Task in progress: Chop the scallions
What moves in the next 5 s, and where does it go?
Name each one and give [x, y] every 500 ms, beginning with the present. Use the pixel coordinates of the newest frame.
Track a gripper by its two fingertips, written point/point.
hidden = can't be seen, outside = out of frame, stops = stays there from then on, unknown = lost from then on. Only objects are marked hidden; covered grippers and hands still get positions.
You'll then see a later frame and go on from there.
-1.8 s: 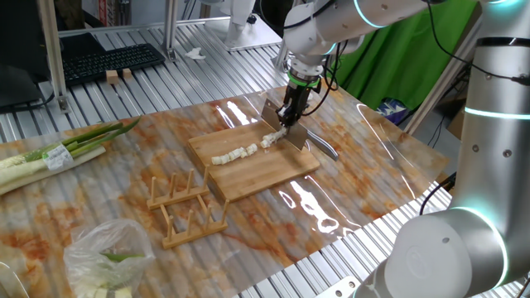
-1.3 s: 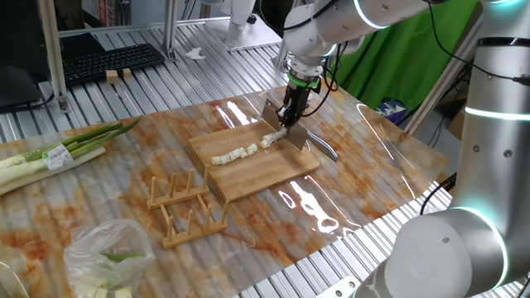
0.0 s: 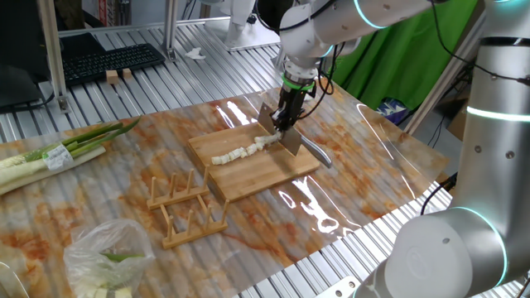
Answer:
steel cleaver: [291, 136] [294, 129] [297, 124] [297, 124] [294, 130] [293, 133] [296, 127] [299, 122] [298, 124] [296, 127] [296, 129]
gripper: [280, 136]/[280, 136] [281, 132]/[281, 132] [286, 127]/[286, 127] [287, 126]/[287, 126] [284, 132]/[284, 132] [282, 135]/[282, 135] [284, 131]/[285, 131] [289, 125]/[289, 125] [289, 126]/[289, 126] [285, 132]/[285, 132] [284, 131]/[284, 131]

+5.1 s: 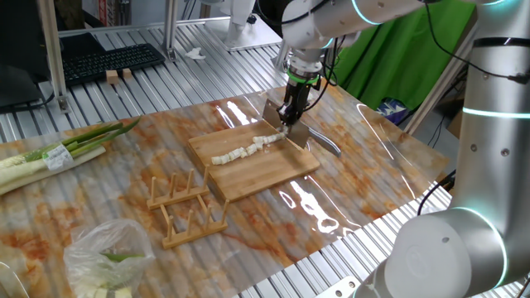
steel cleaver: [297, 129] [300, 123] [300, 121] [296, 127] [291, 133] [283, 142] [274, 152] [266, 160] [256, 172] [252, 179] [252, 177]
gripper: [285, 131]/[286, 131] [288, 127]/[288, 127] [289, 124]/[289, 124] [287, 125]/[287, 125] [282, 134]/[282, 134] [272, 141]/[273, 141] [265, 146]/[265, 146] [253, 157]/[253, 156] [244, 166]/[245, 166] [242, 174]/[242, 174] [240, 174]/[241, 174]

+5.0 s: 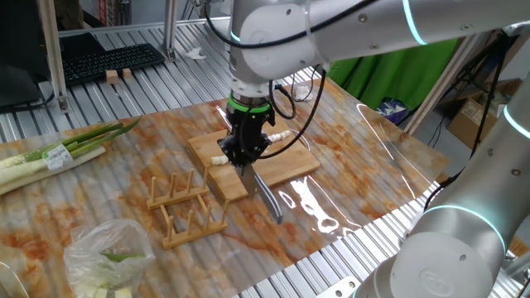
steel cleaver: [252, 177] [256, 179] [252, 179] [241, 185] [234, 191] [226, 197] [224, 200] [220, 210] [220, 213] stops
gripper: [241, 174]/[241, 174] [241, 174]/[242, 174] [240, 175]/[241, 175] [232, 178]/[232, 178] [224, 183]/[224, 183] [217, 186]/[217, 186] [212, 190]/[213, 189] [208, 197]/[208, 197] [207, 201]/[208, 201] stops

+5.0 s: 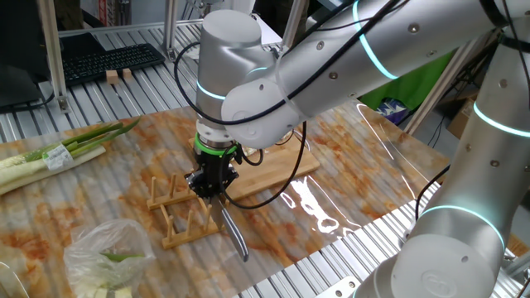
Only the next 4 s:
gripper: [208, 204]/[209, 204] [208, 206]/[209, 206] [209, 207]/[209, 207] [209, 207]/[209, 207] [209, 207]/[209, 207] [208, 207]/[209, 207] [203, 208]/[216, 205] [206, 203]/[221, 199] [211, 193]/[226, 189]

